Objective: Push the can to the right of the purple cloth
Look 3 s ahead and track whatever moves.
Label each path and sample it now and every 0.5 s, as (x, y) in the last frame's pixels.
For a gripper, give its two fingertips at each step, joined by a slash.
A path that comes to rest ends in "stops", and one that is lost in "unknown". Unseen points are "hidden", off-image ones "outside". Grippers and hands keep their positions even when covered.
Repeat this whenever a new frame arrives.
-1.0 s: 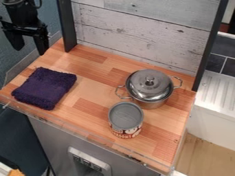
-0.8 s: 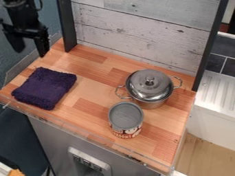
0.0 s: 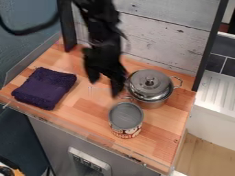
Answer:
mushroom can: (126, 120) (126, 120) (126, 120) (110, 118) (94, 116) (78, 113) (70, 109)
black robot gripper: (93, 83)/(115, 98) (146, 116)/(171, 141) (163, 134)/(186, 158) (140, 124)/(163, 143) (118, 115)/(141, 129) (97, 107)/(119, 117) (88, 107)/(111, 116)

